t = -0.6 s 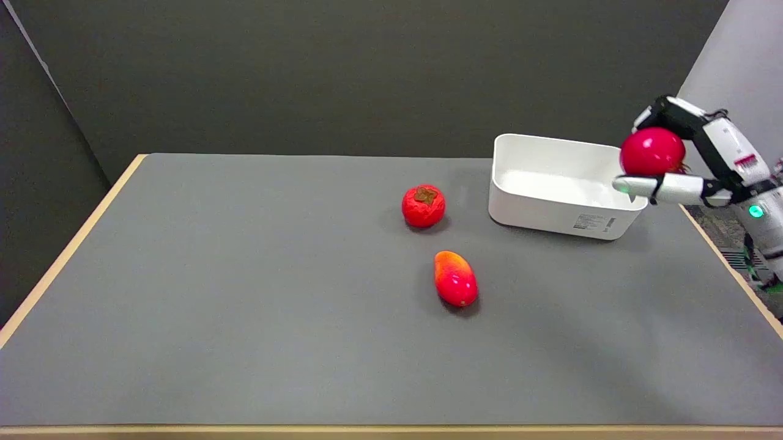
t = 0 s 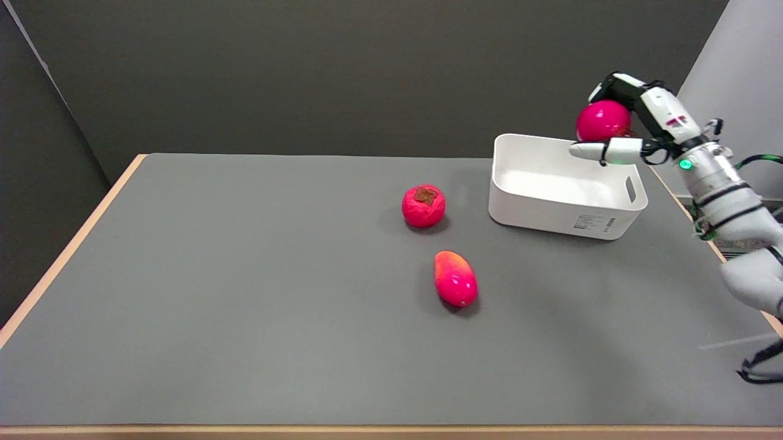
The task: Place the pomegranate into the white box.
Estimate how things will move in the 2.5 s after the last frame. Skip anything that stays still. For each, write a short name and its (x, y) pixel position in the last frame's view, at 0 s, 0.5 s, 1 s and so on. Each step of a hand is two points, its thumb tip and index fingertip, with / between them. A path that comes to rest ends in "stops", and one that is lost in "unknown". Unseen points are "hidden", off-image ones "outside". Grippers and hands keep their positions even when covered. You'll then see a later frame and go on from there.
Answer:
red pomegranate: (603, 125) (598, 136) (593, 148) (584, 163) (569, 182) (559, 175)
white robot hand: (570, 149)/(590, 100) (568, 157)/(584, 113) (566, 164)/(578, 127) (565, 163)/(578, 126) (565, 148)/(585, 106) (573, 120)/(591, 71)

